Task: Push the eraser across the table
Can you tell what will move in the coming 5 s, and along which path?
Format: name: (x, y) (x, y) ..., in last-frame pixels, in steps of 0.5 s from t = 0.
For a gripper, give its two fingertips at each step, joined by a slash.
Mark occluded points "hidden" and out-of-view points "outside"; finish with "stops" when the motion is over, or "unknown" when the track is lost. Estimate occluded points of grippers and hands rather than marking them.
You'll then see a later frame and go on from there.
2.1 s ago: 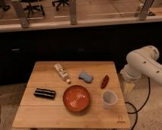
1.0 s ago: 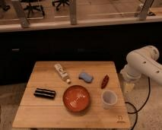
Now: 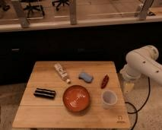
robot's right gripper: (124, 94)/(119, 75) (117, 92)/(112, 74) (109, 91)/(102, 73) (105, 90)/(98, 73) (98, 89)/(89, 73) (90, 89)/(81, 73) (83, 89)/(73, 74) (78, 89)/(66, 75) (72, 90)/(60, 77) (69, 92)/(57, 80) (68, 94)/(55, 83)

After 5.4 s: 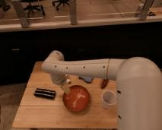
robot's right gripper: (67, 95)/(54, 85) (65, 97)/(51, 88) (63, 98)/(50, 91) (61, 99)/(50, 93) (59, 100)/(52, 96) (56, 98)/(54, 97) (56, 97)/(54, 96) (55, 96)/(54, 95) (55, 96)/(53, 95) (54, 96)/(52, 95) (52, 96)/(51, 95)

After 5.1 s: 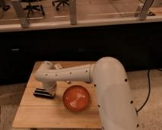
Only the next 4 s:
black striped eraser: (44, 93) (44, 93) (44, 93) (44, 93) (43, 93) (43, 93) (42, 93) stops
robot's right gripper: (52, 96)/(51, 95) (51, 96)/(50, 95) (51, 96)/(50, 95) (51, 96)/(50, 96) (51, 96)/(50, 95) (50, 96)/(49, 95) (49, 96)/(48, 95) stops

